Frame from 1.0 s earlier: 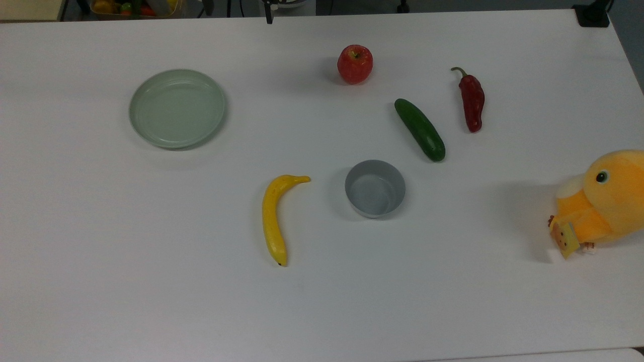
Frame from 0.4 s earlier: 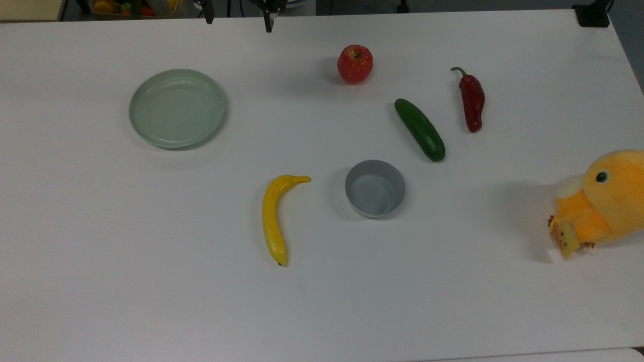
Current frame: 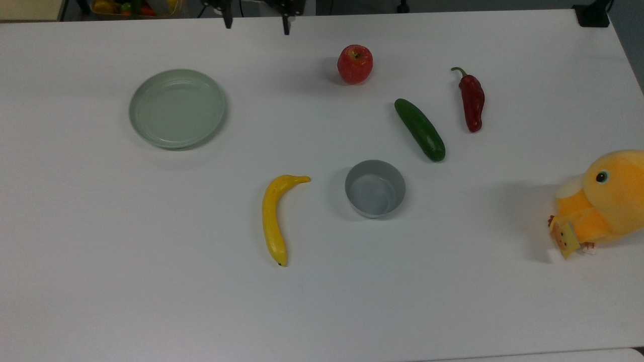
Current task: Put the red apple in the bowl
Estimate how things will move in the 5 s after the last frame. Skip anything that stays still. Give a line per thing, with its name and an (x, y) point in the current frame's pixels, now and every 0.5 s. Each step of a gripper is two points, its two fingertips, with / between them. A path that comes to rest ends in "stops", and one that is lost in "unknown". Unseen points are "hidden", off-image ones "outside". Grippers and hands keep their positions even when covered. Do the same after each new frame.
red apple: (355, 64) (355, 64) (355, 64) (356, 64) (358, 64) (362, 71) (364, 108) (371, 155) (376, 180) (377, 193) (376, 193)
gripper: (235, 26)/(287, 31) (287, 29)/(336, 29) (327, 48)/(369, 44) (338, 58)/(376, 52) (346, 68)/(380, 62) (351, 72)/(382, 66) (347, 115)/(382, 114) (355, 153)/(391, 155) (355, 168)/(396, 171) (352, 170)/(399, 173) (335, 123)/(384, 124)

